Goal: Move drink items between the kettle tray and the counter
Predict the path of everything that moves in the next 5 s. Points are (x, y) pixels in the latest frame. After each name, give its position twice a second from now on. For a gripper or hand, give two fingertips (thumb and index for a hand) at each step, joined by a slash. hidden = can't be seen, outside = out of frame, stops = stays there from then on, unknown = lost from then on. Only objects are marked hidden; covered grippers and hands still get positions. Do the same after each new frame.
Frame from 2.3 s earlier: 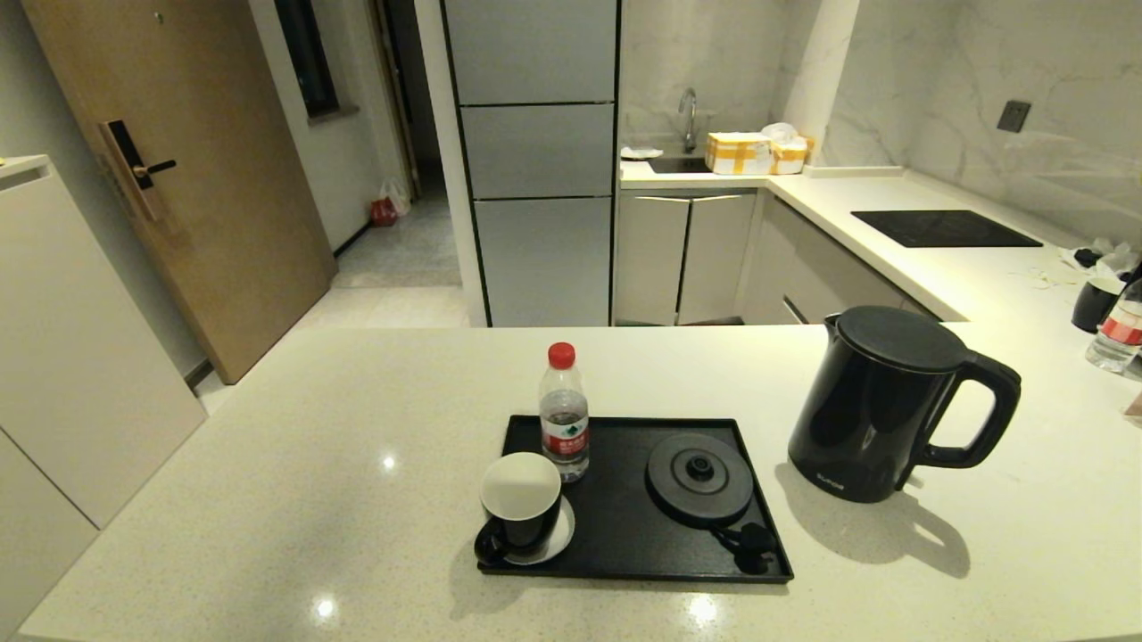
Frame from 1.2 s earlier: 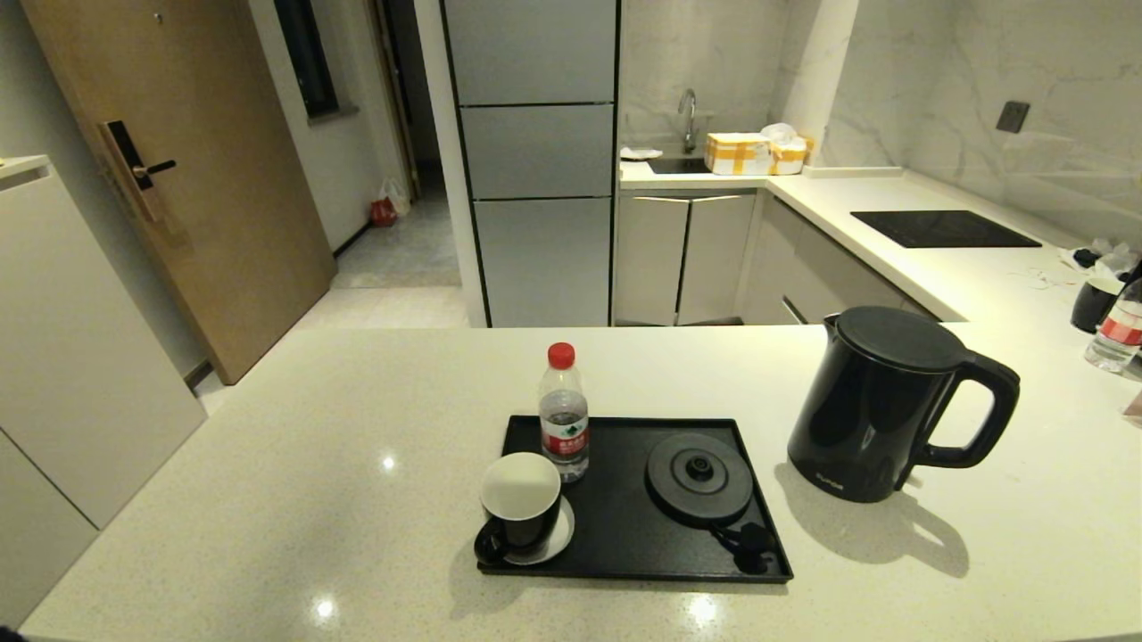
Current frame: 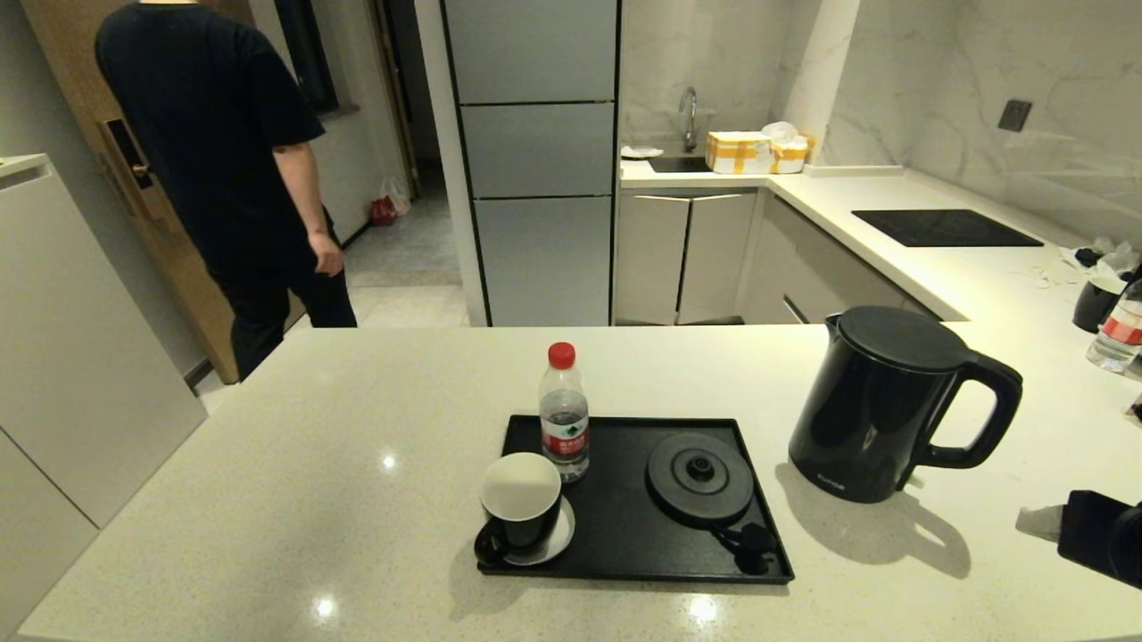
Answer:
black electric kettle: (890, 405) (890, 405) (890, 405) (886, 398) (887, 395) (888, 395) (890, 394) (888, 393) (889, 395) (872, 396) (834, 392)
human hand: (318, 269)/(332, 275) (393, 143)/(397, 152) (408, 169)/(412, 175) outside outside outside outside outside outside outside outside
robot's right gripper: (1014, 528)/(1104, 560) (1025, 459)/(1134, 492) (945, 436)/(1044, 454) (930, 408)/(1026, 426) (931, 412)/(1025, 422) (940, 408)/(1033, 420) (932, 405)/(1016, 415) (944, 410)/(984, 415) (942, 418)/(982, 423) (947, 407)/(967, 410) (928, 386)/(948, 390)

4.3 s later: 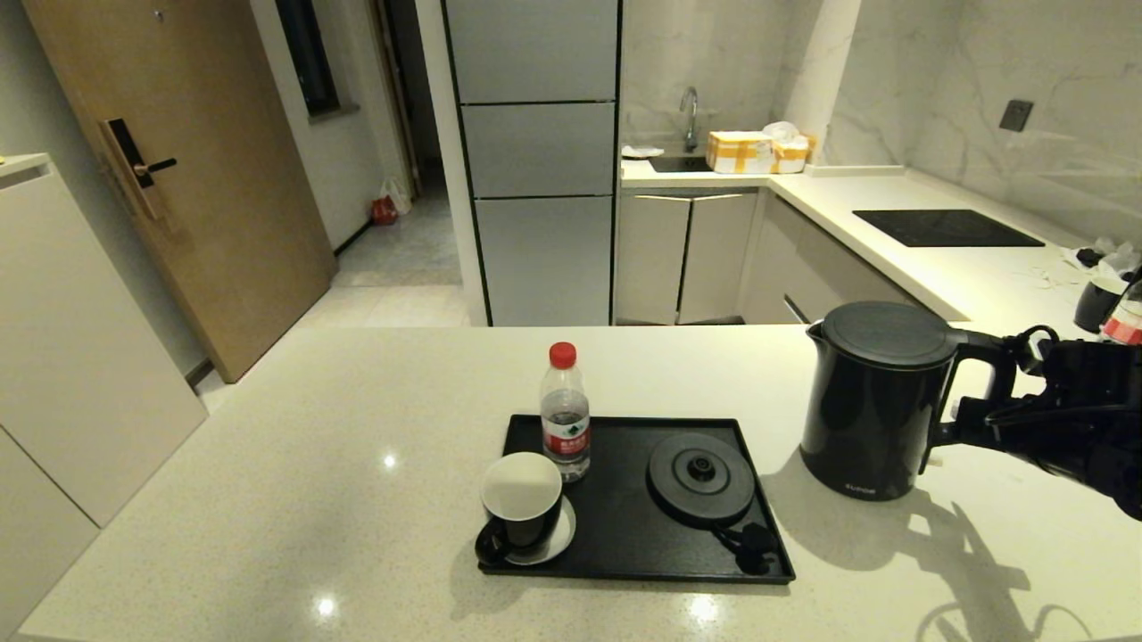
black electric kettle: (890, 398) (852, 394) (813, 389) (741, 384) (710, 381) (711, 375) (720, 379) (724, 371) (713, 366) (702, 361) (702, 365)
robot's right gripper: (950, 415)/(969, 418) (942, 398)/(963, 401) (888, 374)/(908, 376) (807, 358)/(826, 359) (775, 351)/(792, 353) (772, 348)/(789, 349) (784, 353)/(802, 355) (789, 344)/(807, 346) (782, 344)/(799, 346) (764, 336)/(781, 338) (753, 338)/(769, 340)

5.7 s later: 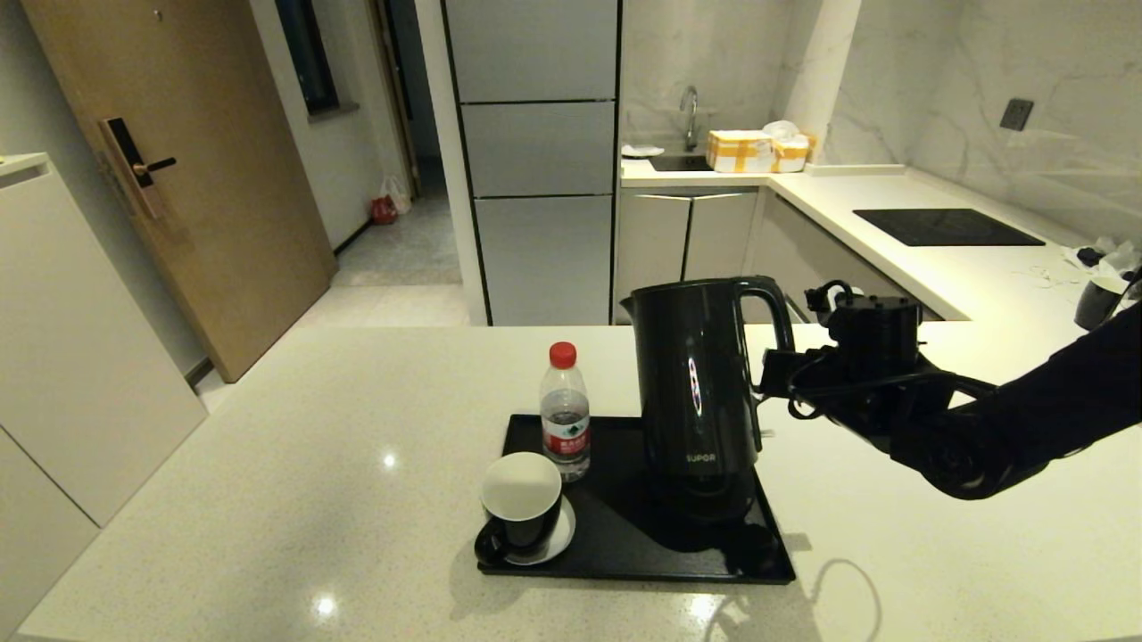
black electric kettle: (703, 373) (717, 393) (714, 410) (713, 417) (723, 410) (729, 406) (726, 411) stops
robot's right gripper: (766, 360)/(783, 362) (784, 378)/(802, 380) (777, 400)/(794, 401) (779, 414)/(795, 415) (791, 405)/(806, 407) (795, 408)/(810, 409) (786, 419)/(801, 420) (785, 425)/(801, 426) (779, 439)/(816, 442) (776, 438)/(839, 443) (812, 401)/(892, 410)

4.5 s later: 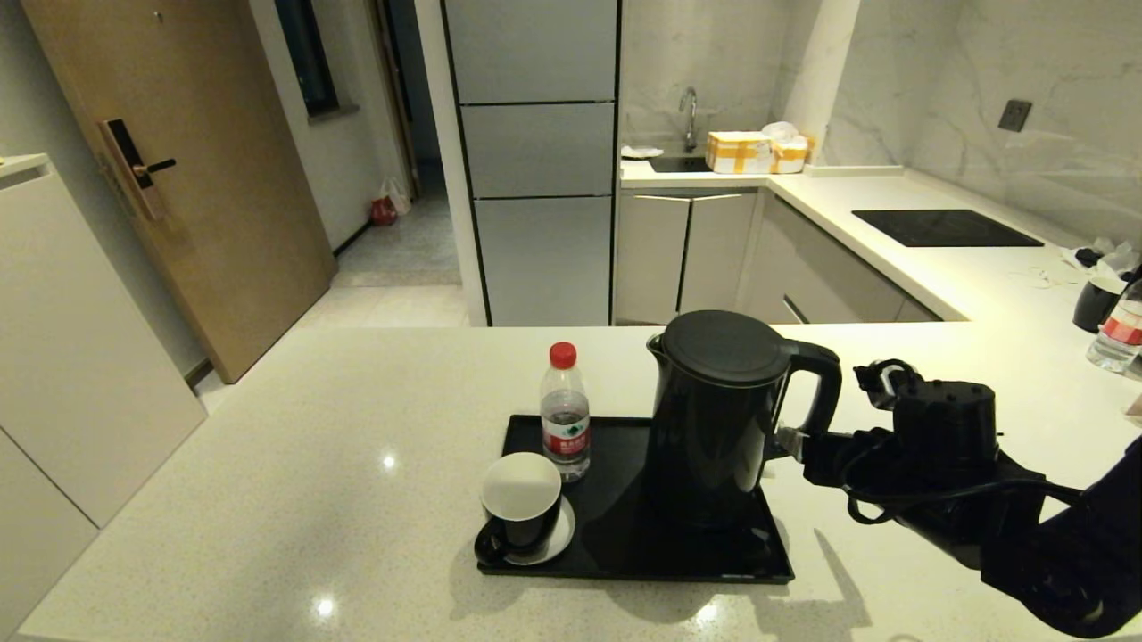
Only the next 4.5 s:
robot's right gripper: (777, 436)/(841, 441) (819, 397)/(901, 407) (1032, 429)/(1090, 442) outside outside outside outside outside outside outside

